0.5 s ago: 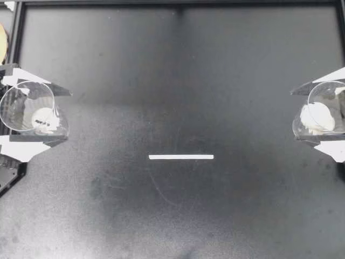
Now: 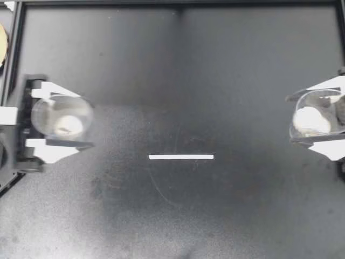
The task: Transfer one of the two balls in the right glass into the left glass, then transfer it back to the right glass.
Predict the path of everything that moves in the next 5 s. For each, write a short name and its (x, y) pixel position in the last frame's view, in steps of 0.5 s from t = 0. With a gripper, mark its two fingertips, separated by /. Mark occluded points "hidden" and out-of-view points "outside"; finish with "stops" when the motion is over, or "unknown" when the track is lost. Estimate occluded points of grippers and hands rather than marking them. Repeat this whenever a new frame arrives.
clear plastic glass: (63, 118) (92, 115) (120, 113) (160, 128) (176, 131) (186, 131) (187, 123) (187, 119) (185, 116) (185, 114) (185, 112)
clear plastic glass: (319, 114) (280, 87) (241, 60) (206, 54) (202, 52) (197, 51) (194, 50) (192, 49) (191, 49) stops
white ping-pong ball: (307, 120) (269, 94) (231, 67) (201, 57) (201, 55) (197, 57) (197, 59) (195, 60) (193, 59) stops
white ping-pong ball: (69, 127) (98, 125) (126, 124) (161, 139) (181, 140) (185, 139) (190, 134) (186, 127) (188, 126) (186, 123) (186, 123)
white ping-pong ball: (318, 127) (281, 97) (244, 67) (213, 48) (209, 42) (203, 43) (200, 43) (200, 43) stops
robot's left gripper: (93, 107)/(90, 143) (117, 98)/(115, 146) (147, 96)/(145, 144) (182, 111)/(180, 159) (198, 113)/(196, 162) (206, 113)/(204, 162) (204, 106)/(204, 153) (203, 100)/(204, 147) (202, 98)/(203, 144) (201, 94)/(204, 140) (201, 94)/(204, 139)
robot's right gripper: (294, 141)/(289, 93) (261, 124)/(262, 77) (206, 82)/(215, 29) (175, 69)/(186, 17) (171, 63)/(185, 13) (168, 64)/(180, 20) (166, 63)/(177, 25) (165, 62)/(176, 28) (162, 60)/(175, 30) stops

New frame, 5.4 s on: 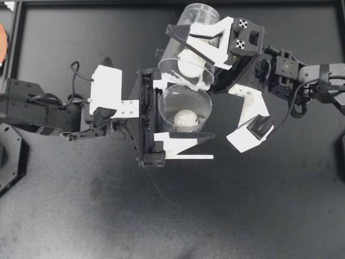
clear plastic glass: (185, 111) (182, 117) (152, 113) (107, 88) (122, 75) (138, 69) (149, 67) (156, 66) (158, 66) (128, 73) (89, 80)
clear plastic glass: (189, 47) (192, 47) (218, 62) (235, 100) (194, 126) (172, 138) (170, 137) (169, 136) (168, 133) (179, 132) (192, 130)
white ping-pong ball: (191, 64) (178, 104) (144, 120) (107, 95) (124, 79) (138, 73) (149, 77) (155, 77) (159, 81) (172, 98) (187, 118)
white ping-pong ball: (186, 121) (185, 128) (159, 122) (116, 87) (125, 65) (137, 56) (146, 58) (151, 56) (154, 53) (128, 67) (94, 84)
white ping-pong ball: (198, 42) (196, 45) (216, 67) (233, 113) (197, 141) (173, 152) (171, 148) (170, 147) (169, 144) (180, 142) (193, 139)
robot's left gripper: (201, 92)/(204, 137) (201, 93)/(203, 139) (172, 93)/(173, 139) (123, 62)/(127, 116) (137, 31)/(144, 82) (153, 34)/(159, 78) (167, 46)/(171, 82) (172, 48)/(176, 77) (176, 52)/(179, 77) (175, 52)/(179, 77) (149, 42)/(163, 88)
robot's right gripper: (161, 56)/(175, 32) (161, 57)/(178, 16) (194, 85)/(211, 35) (211, 125)/(216, 80) (160, 163)/(161, 118) (148, 166)/(150, 122) (146, 164)/(148, 120) (145, 163)/(148, 119) (144, 160)/(148, 116) (144, 156)/(148, 112) (147, 159)/(151, 116)

